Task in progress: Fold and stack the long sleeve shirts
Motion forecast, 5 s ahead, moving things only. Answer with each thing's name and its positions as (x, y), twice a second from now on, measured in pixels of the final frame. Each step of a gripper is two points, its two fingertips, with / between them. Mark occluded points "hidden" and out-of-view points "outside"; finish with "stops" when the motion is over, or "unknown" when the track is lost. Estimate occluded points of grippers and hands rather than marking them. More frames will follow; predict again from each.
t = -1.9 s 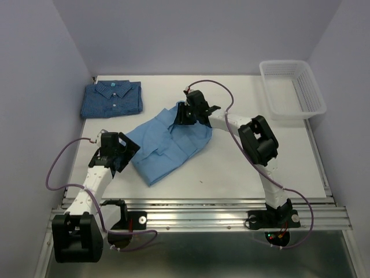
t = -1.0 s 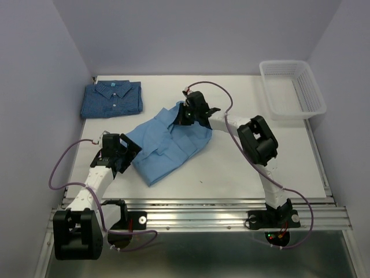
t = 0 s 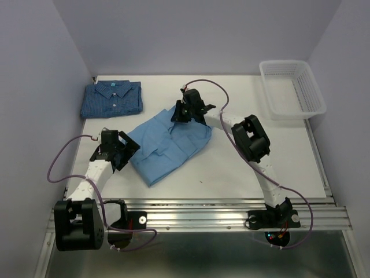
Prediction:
light blue long sleeve shirt: (168, 143) (169, 143) (169, 143) (169, 143) (169, 143) (167, 142) (165, 141) (167, 140) (176, 135) (185, 132) (192, 130)
robot's left gripper: (126, 161)/(138, 147) (127, 161)/(139, 147) (127, 160)/(139, 146) (129, 162)/(141, 149) (132, 166)/(138, 159) (139, 161)/(139, 161) (130, 144)/(130, 144) (146, 130)/(146, 130) (163, 122)/(163, 122) (168, 121)/(168, 121) (178, 116)/(178, 116)
robot's right gripper: (171, 121)/(172, 121) (172, 122)/(176, 122) (176, 123)/(176, 123) (180, 128)/(180, 128) (179, 132)/(185, 132) (174, 127)/(187, 124) (161, 139)/(171, 131) (158, 146)/(158, 145) (168, 141)/(169, 140) (199, 119)/(202, 119) (214, 130)/(215, 130)

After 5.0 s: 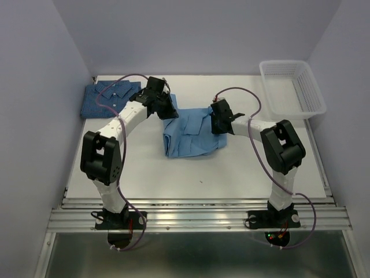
light blue long sleeve shirt: (193, 130) (195, 127) (197, 130) (198, 130) (202, 131) (203, 131) (203, 129) (203, 129) (203, 131) stops
robot's left gripper: (178, 116)/(178, 116) (203, 114)/(203, 114) (210, 125)/(210, 125) (211, 124)/(211, 124) (220, 128)/(220, 128) (217, 132)/(227, 131) (209, 104)/(225, 103) (172, 112)/(188, 107) (191, 113)/(206, 110) (192, 124)/(207, 121) (186, 133)/(202, 130)
robot's right gripper: (214, 130)/(215, 130) (209, 130)/(210, 130) (210, 126)/(211, 126) (222, 129)/(223, 129) (220, 133)/(221, 133) (224, 134)/(227, 134) (223, 116)/(241, 116) (196, 131)/(209, 130) (205, 146)/(219, 147) (216, 136)/(230, 139) (215, 128)/(229, 130)

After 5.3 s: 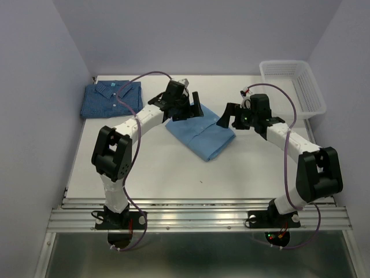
light blue long sleeve shirt: (200, 131) (198, 130) (196, 131) (197, 128) (199, 127) (199, 130) (192, 133) (190, 136) (194, 137) (169, 97) (149, 78)
robot's left gripper: (186, 118)/(203, 115) (184, 121)/(199, 117) (180, 118)/(194, 114) (152, 121)/(168, 114) (154, 138)/(167, 129) (169, 144)/(180, 135) (173, 146)/(184, 136) (179, 143)/(189, 133) (187, 137)/(189, 136) (169, 101)/(170, 101) (137, 76)/(138, 77)
robot's right gripper: (216, 124)/(230, 125) (199, 145)/(212, 145) (200, 141)/(215, 134) (197, 148)/(207, 133) (206, 152)/(207, 150) (200, 152)/(201, 151) (191, 152)/(191, 152) (184, 153)/(184, 153) (184, 156)/(187, 152) (196, 137)/(213, 127) (216, 127)/(236, 122)

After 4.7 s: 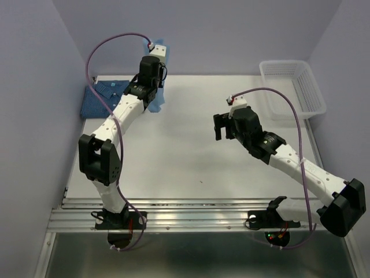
light blue long sleeve shirt: (156, 76) (145, 79) (178, 109) (190, 120) (200, 134) (206, 146) (207, 147) (207, 146) (211, 145) (213, 140) (195, 128)
robot's left gripper: (153, 76)/(155, 77) (144, 79)/(145, 80) (178, 106)/(178, 107) (191, 107)/(196, 120) (200, 133)/(211, 148) (205, 138)/(218, 152) (195, 138)/(212, 148) (172, 147)/(189, 145) (176, 154)/(192, 150) (195, 143)/(195, 143) (173, 123)/(173, 123)
robot's right gripper: (214, 127)/(234, 122) (217, 128)/(236, 122) (217, 129)/(236, 124) (224, 124)/(245, 120) (223, 125)/(243, 120) (215, 128)/(235, 124) (223, 128)/(242, 124) (214, 132)/(232, 127) (210, 136)/(228, 131) (213, 135)/(231, 129) (220, 133)/(240, 128)

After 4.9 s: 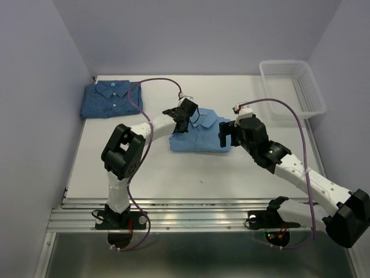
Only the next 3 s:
light blue long sleeve shirt: (201, 131) (174, 116) (144, 98) (128, 87) (123, 84) (117, 91) (114, 96)
robot's left gripper: (178, 128)/(178, 128) (149, 105)/(149, 105) (122, 83)/(122, 83) (117, 69)/(117, 69) (112, 66)/(112, 66) (100, 82)/(100, 82) (80, 72)/(99, 72)
robot's right gripper: (219, 133)/(239, 128) (223, 131)/(243, 126) stops

